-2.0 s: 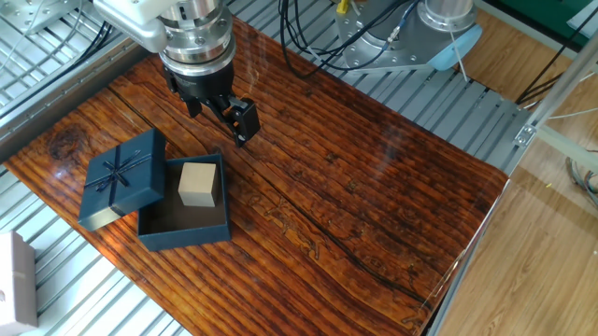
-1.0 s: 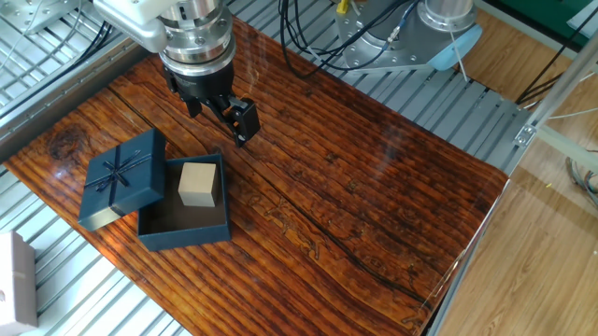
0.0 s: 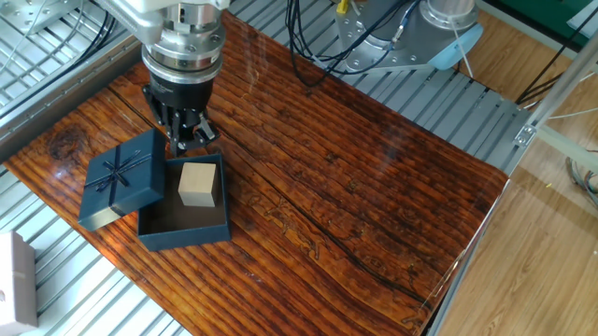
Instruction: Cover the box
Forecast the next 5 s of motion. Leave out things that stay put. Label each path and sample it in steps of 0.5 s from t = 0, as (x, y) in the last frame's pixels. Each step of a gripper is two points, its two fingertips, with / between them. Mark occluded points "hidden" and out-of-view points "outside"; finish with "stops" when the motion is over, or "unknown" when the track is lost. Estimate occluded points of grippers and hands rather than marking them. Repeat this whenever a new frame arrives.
gripper: (179, 150)/(179, 149) (187, 147)/(187, 147) (192, 144)/(191, 143) (179, 149)/(160, 137) (180, 156)/(144, 140) (198, 163)/(146, 140) (199, 165)/(148, 142) (200, 153)/(159, 133) (197, 139)/(153, 115) (191, 146)/(145, 121) (188, 157)/(142, 133)

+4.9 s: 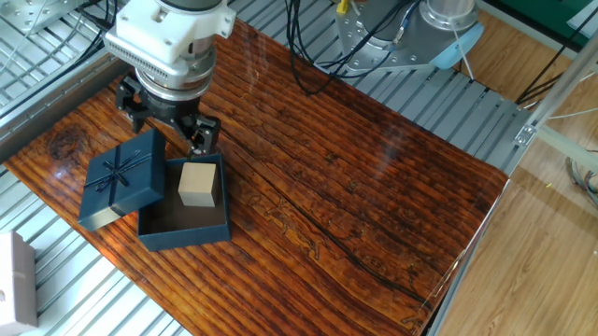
gripper: (189, 153)/(142, 128) (186, 161)/(142, 138) (186, 163)/(143, 139) (187, 166)/(144, 143) (189, 166)/(146, 143) (188, 165)/(148, 144) (194, 157)/(155, 137) (196, 158)/(156, 138) (193, 167)/(155, 147) (191, 179)/(154, 157) (190, 184)/(151, 159)

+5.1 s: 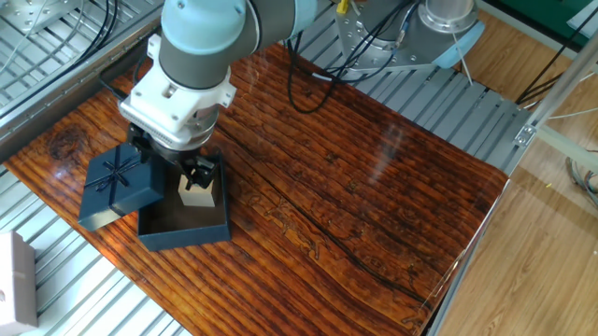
dark blue box lid with bow: (122, 179) (122, 179) (122, 179) (122, 179) (121, 178) (121, 177) (116, 184) (114, 186) (112, 189) stops
gripper: (189, 184)/(149, 159) (185, 185)/(144, 160) (175, 184)/(140, 162) (169, 181)/(138, 161) (168, 171)/(142, 155) (168, 164)/(144, 148) (168, 158)/(147, 143) (170, 160)/(144, 142) (164, 172)/(138, 155) (159, 179)/(131, 161) (152, 181)/(125, 163)

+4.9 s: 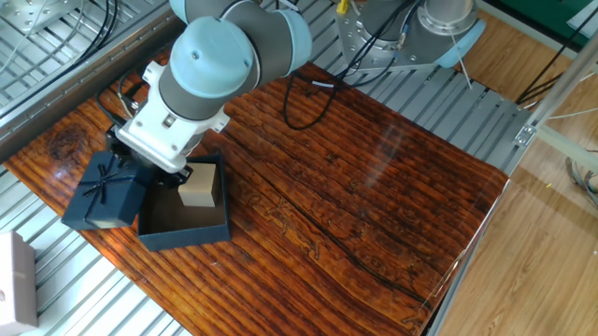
dark blue open box: (184, 203) (184, 203) (179, 205) (173, 208) stops
wooden cube: (198, 184) (198, 184) (195, 187) (192, 191) stops
gripper: (153, 180)/(126, 163) (150, 185)/(124, 168) (142, 181)/(126, 170) (154, 176)/(132, 161) (158, 169)/(135, 154) (157, 176)/(130, 159) (154, 188)/(128, 170) (152, 191)/(125, 173) (148, 191)/(122, 173) (145, 188)/(124, 174) (146, 184)/(126, 170)

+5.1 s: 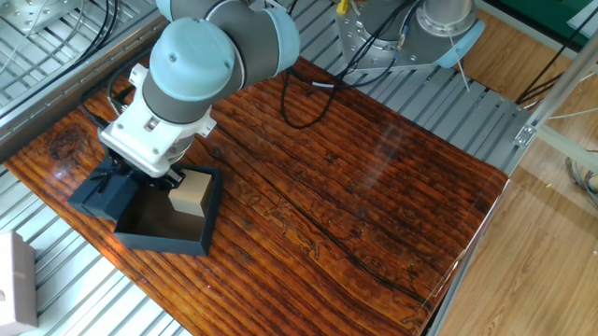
dark blue box lid with bow: (109, 184) (118, 185) (129, 188) (141, 190) (125, 190) (134, 202) (141, 211) (156, 211) (154, 211) (149, 209) (138, 195)
dark blue open box: (170, 209) (170, 209) (173, 211) (183, 217) (183, 218) (185, 222) (186, 225) (197, 230) stops
wooden cube: (191, 193) (191, 193) (194, 195) (204, 201) (204, 201) (205, 204) (206, 206) (221, 215) stops
gripper: (146, 184)/(126, 170) (151, 177)/(131, 163) (160, 178)/(142, 165) (166, 175)/(150, 164) (150, 171)/(134, 160) (154, 186)/(137, 175) (168, 196)/(152, 186) (190, 201)/(176, 191) (189, 194)/(177, 186) (179, 189)/(170, 181) (167, 177)/(158, 171)

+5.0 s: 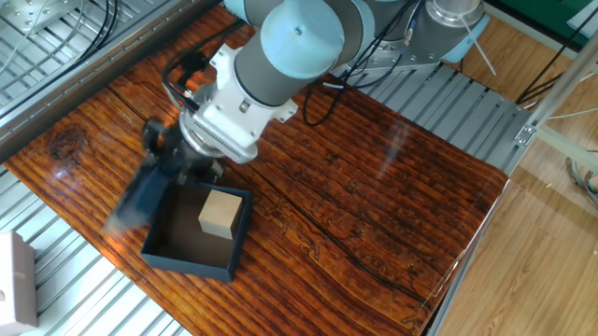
dark blue box lid with bow: (138, 195) (136, 188) (146, 191) (159, 195) (169, 199) (171, 199) (163, 207) (162, 218) (172, 209) (177, 205) (177, 203)
dark blue open box: (197, 230) (197, 230) (201, 230) (206, 232) (209, 232) (212, 232) (213, 232) (213, 232) (215, 227) (220, 223) (221, 218)
wooden cube: (221, 215) (221, 215) (224, 215) (227, 215) (230, 216) (232, 216) (233, 216) (233, 216) (234, 215) (239, 211) (243, 208)
gripper: (167, 177)/(158, 171) (161, 170)/(152, 165) (171, 167)/(161, 162) (180, 170)/(170, 164) (195, 179)/(185, 172) (203, 180)/(195, 174) (193, 183)/(185, 178) (190, 196)/(182, 191) (212, 202)/(204, 197) (229, 202)/(221, 197) (227, 194)/(209, 184)

